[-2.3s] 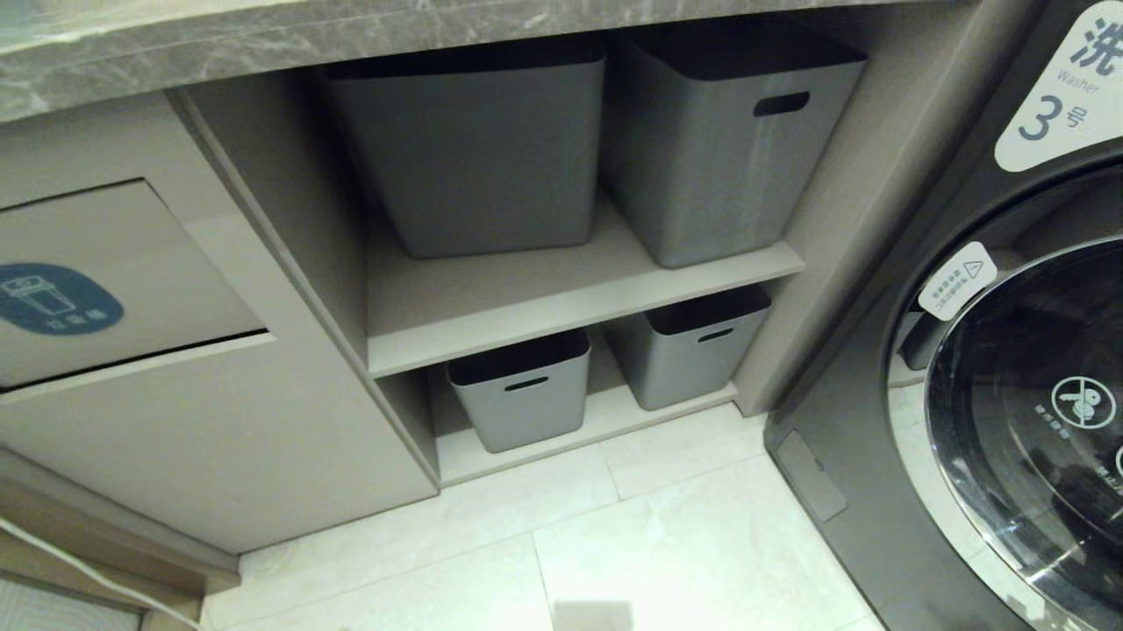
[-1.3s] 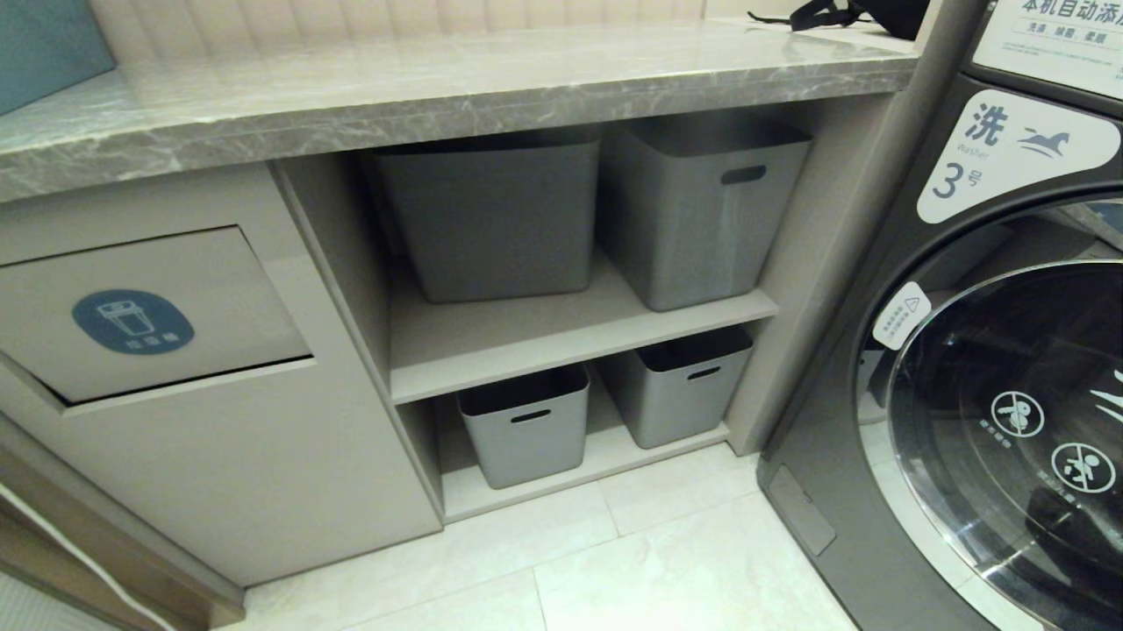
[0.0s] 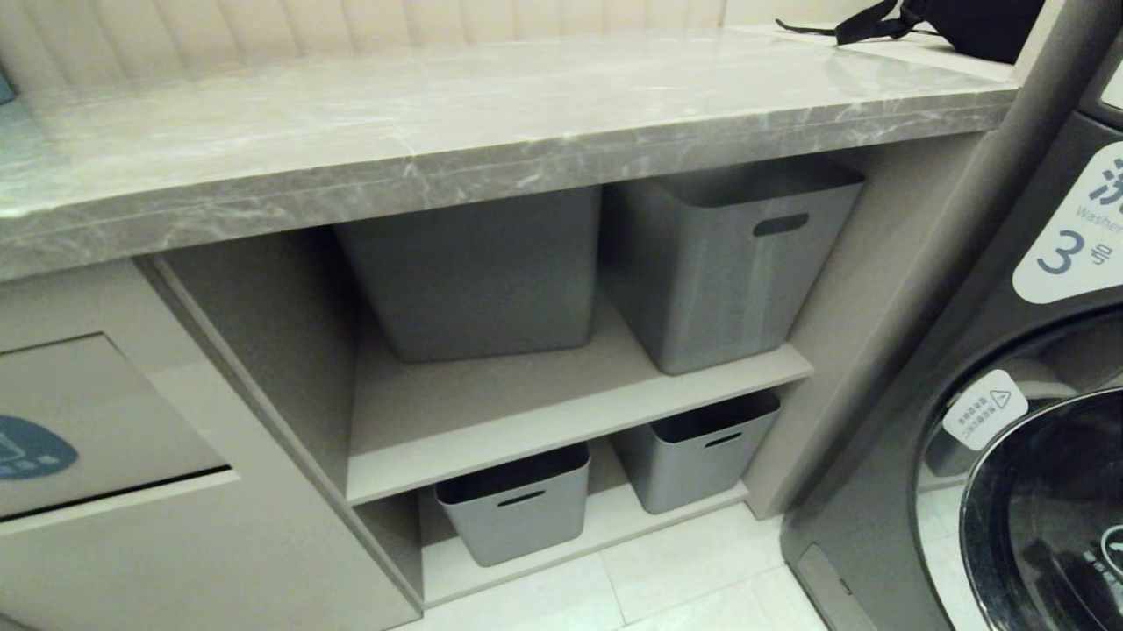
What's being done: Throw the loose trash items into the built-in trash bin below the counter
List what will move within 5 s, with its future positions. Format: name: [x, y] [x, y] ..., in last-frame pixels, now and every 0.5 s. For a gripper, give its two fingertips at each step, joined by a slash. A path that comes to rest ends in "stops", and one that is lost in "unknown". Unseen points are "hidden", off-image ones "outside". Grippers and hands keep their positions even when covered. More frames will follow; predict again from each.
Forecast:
robot's left gripper: outside outside outside outside outside [68, 588]/[70, 586] [48, 554]/[50, 553] [100, 515]/[103, 514] [148, 476]/[150, 476] [160, 468]/[162, 468] [156, 459]/[158, 459]

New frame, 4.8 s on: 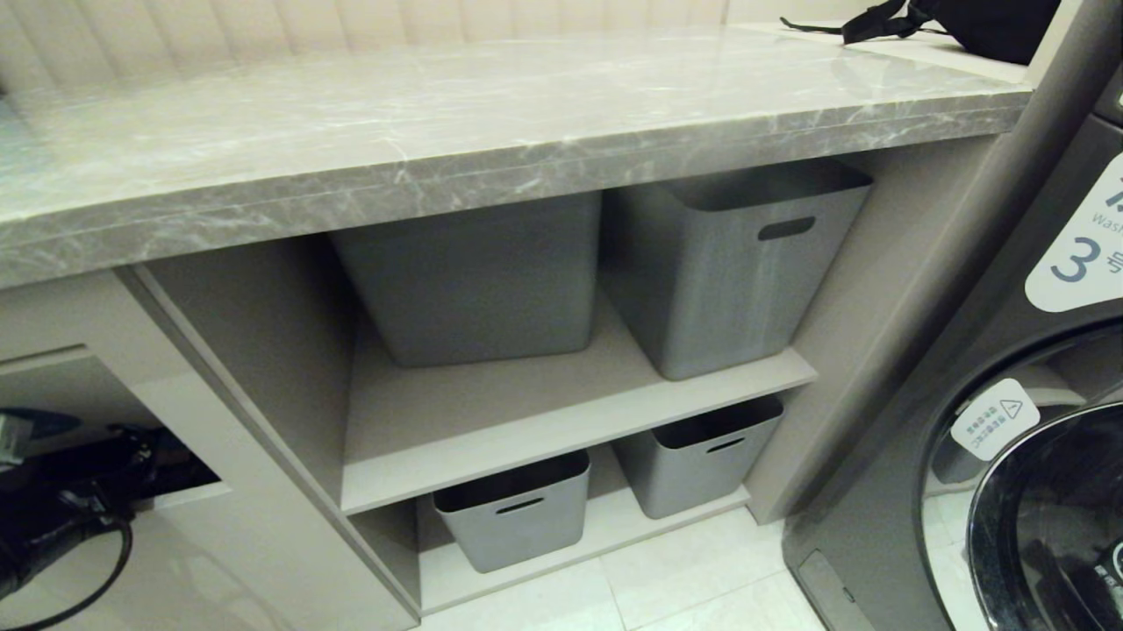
beige trash bin flap with blue label: [30, 415] [30, 412] [29, 416] [23, 431] [18, 445] [25, 428] [28, 421] [30, 416] [32, 411] [31, 408] [26, 425]
robot's left gripper: [158, 463]/[160, 462] [147, 457]/[163, 454] [113, 464]/[171, 451] [60, 493]/[147, 467] [49, 520]/[144, 485] [65, 481]/[159, 448] [99, 475]/[180, 432] [151, 479]/[214, 436] [160, 462]/[218, 420] [139, 459]/[212, 430] [141, 486]/[197, 433]

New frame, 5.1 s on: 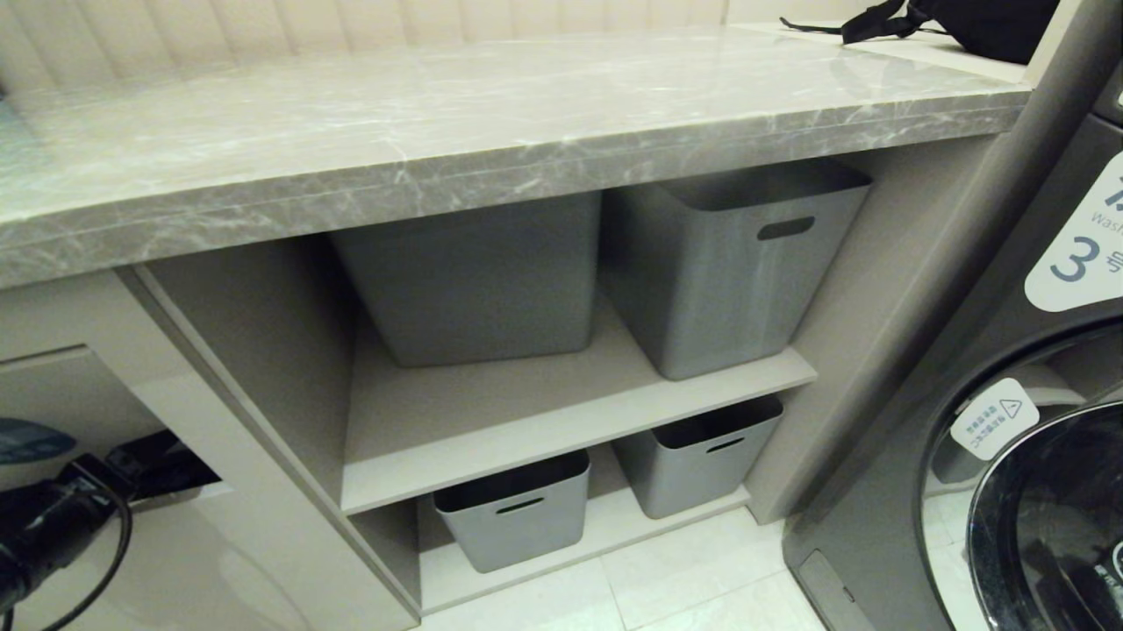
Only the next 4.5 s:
beige trash bin flap with blue label: [25, 429] [21, 439] [16, 451] [17, 449] [18, 449] [18, 449] [18, 449] [18, 449] [18, 449] [86, 410]
robot's left gripper: [140, 486]/[196, 433] [120, 508]/[182, 450] [87, 527]/[157, 465] [61, 450]/[102, 437] [160, 553]/[163, 554] outside outside stops

